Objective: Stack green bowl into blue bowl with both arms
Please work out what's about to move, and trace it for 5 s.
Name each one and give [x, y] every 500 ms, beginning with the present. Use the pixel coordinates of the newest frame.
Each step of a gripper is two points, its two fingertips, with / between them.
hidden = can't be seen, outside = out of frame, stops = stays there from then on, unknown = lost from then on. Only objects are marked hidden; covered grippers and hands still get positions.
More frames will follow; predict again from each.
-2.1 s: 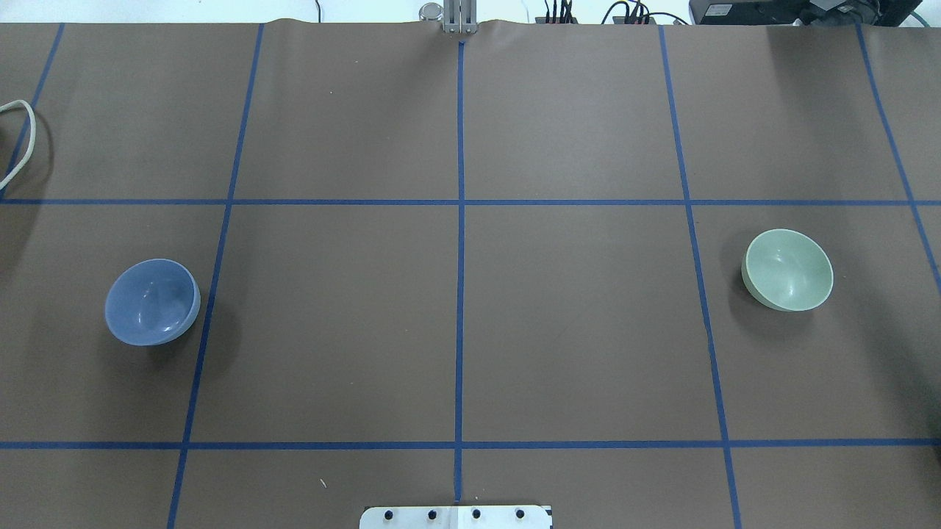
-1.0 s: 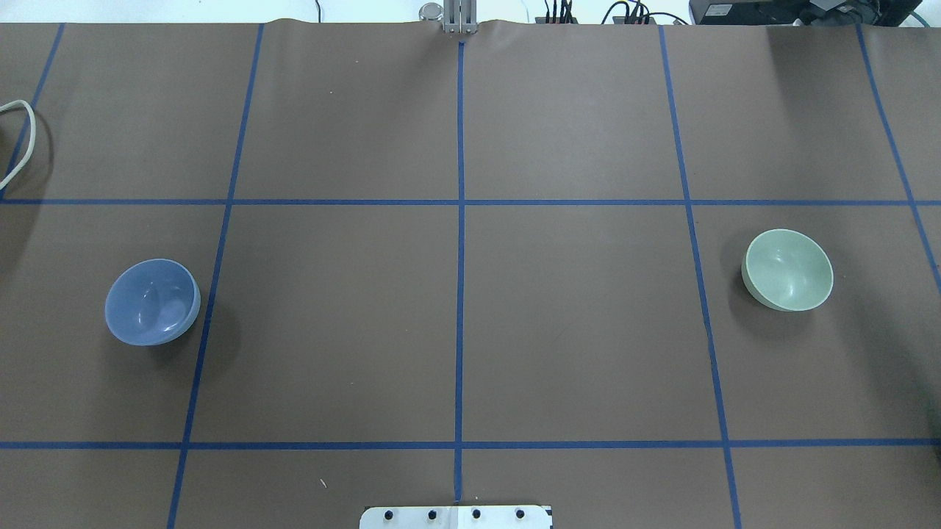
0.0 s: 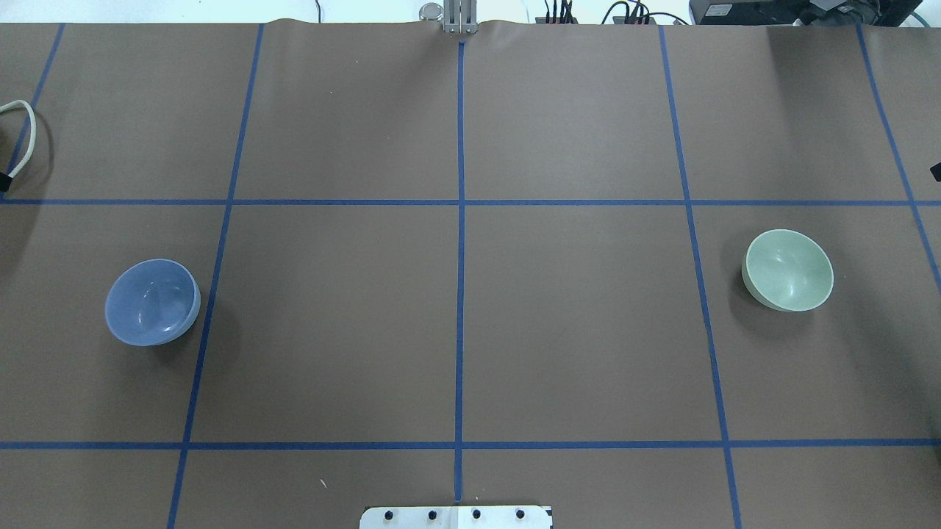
blue bowl: [153, 303] [153, 303] [153, 303] [153, 303] [153, 303] [153, 303] [154, 303] [161, 301] [182, 288] [262, 238] [365, 213]
robot's left gripper: outside/[5, 186] [7, 216]/[58, 221] [53, 258]/[101, 261] [75, 278]/[120, 282] [84, 296]/[120, 300] [104, 299]/[123, 301] [112, 300]/[127, 301] [124, 301]/[126, 301] [146, 292]/[148, 292] [217, 248]/[218, 247] [322, 229]/[325, 228]
robot's right gripper: [937, 174]/outside [932, 178]/outside [931, 178]/outside [931, 179]/outside [930, 180]/outside [929, 180]/outside [929, 181]/outside [926, 181]/outside [921, 177]/outside [914, 172]/outside [893, 180]/[940, 173]

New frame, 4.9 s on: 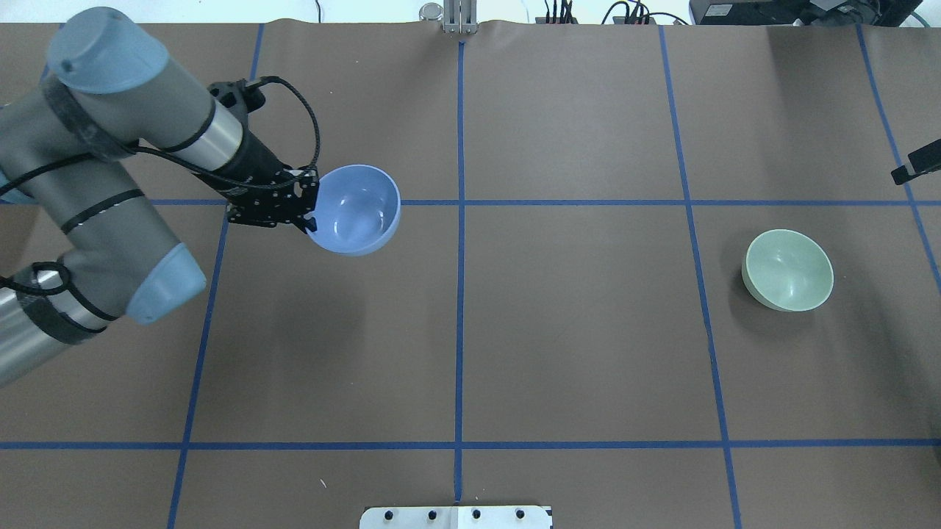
blue bowl: [354, 210] [429, 231] [451, 245] [457, 253] stops
robot's left gripper: [309, 227]/[311, 226] [386, 245]/[388, 245] [409, 257]/[411, 256] [417, 264]/[419, 263] [416, 265]/[419, 264] [406, 267]/[433, 258] [371, 221]/[424, 202] [303, 157]/[357, 140] [282, 142]/[337, 127] stops
robot's right gripper: [897, 178]/outside [871, 186]/[917, 180] [857, 191]/[903, 185] [855, 191]/[901, 185] [855, 191]/[901, 185] [854, 192]/[901, 186] [844, 201]/[886, 195] [818, 226]/[860, 215] [810, 246]/[848, 232] [813, 257]/[848, 241] [812, 268]/[843, 254]

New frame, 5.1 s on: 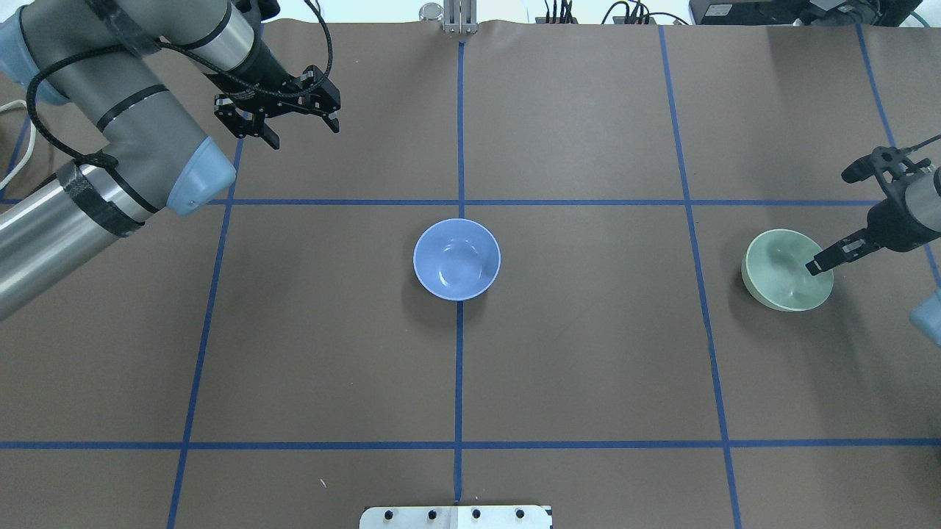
green bowl: [787, 270] [787, 270] [780, 269] [773, 267] [770, 266] [770, 265] [768, 262] [759, 256] [739, 242] [674, 208] [607, 184]
robot's left gripper: [280, 143]/[334, 128] [279, 143]/[334, 128] [279, 143]/[334, 128] [279, 143]/[333, 128] [277, 145]/[331, 130] [275, 146]/[329, 132] [275, 146]/[329, 133] [274, 146]/[328, 133] [273, 145]/[327, 132] [247, 140]/[300, 130] [204, 134]/[258, 128]
robot's right gripper: [811, 269]/[842, 256] [814, 271]/[831, 263] [815, 265]/[820, 263] [799, 251]/[803, 249] [800, 251]/[804, 249] [801, 252]/[804, 251] [801, 253]/[803, 252] [793, 249]/[795, 248] [772, 231]/[774, 231] [714, 201]/[716, 200] [646, 180]/[648, 180]

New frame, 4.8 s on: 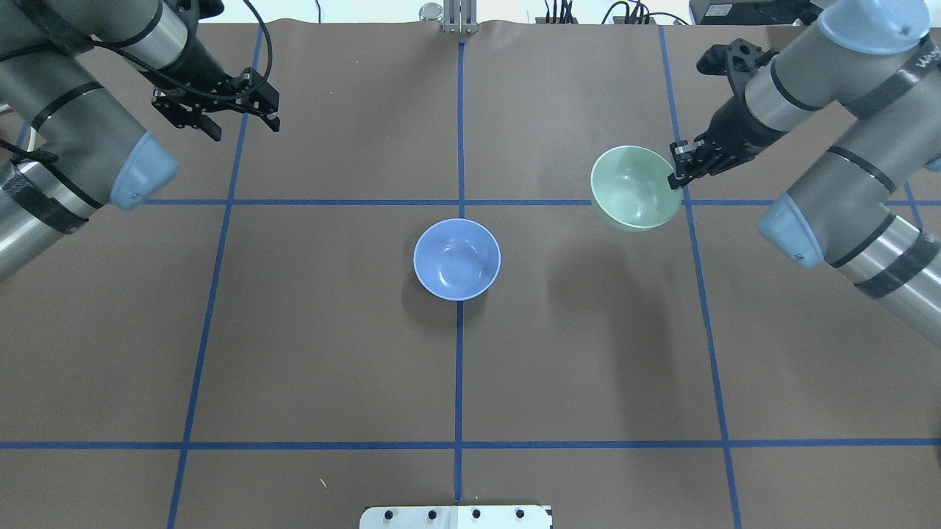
green bowl: [635, 188] [565, 183] [495, 202] [475, 222] [457, 241] [454, 247] stops
robot's left gripper: [224, 135]/[277, 127] [189, 136]/[242, 131] [185, 139]/[238, 134] stops
robot's right gripper: [674, 186]/[676, 186] [602, 181]/[605, 181] [536, 204]/[539, 204] [511, 223]/[514, 223] [500, 241]/[503, 241] [497, 248]/[500, 248] [497, 248]/[500, 248] [496, 250]/[499, 249] [489, 249]/[495, 249] [480, 250]/[504, 250] [472, 242]/[527, 242]

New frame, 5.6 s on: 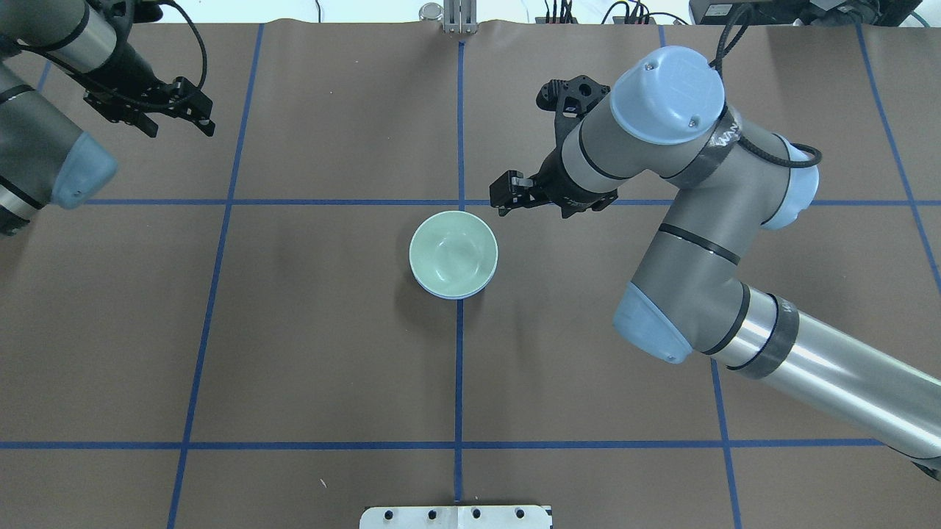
robot's left gripper: [157, 132]/[210, 131] [60, 114]/[113, 119] outside/[23, 133] outside outside outside outside outside outside outside outside
robot's right gripper: [503, 211]/[560, 213] [536, 199]/[592, 201] [611, 168]/[664, 169] [726, 133]/[780, 131] [903, 121]/outside outside outside outside outside stops

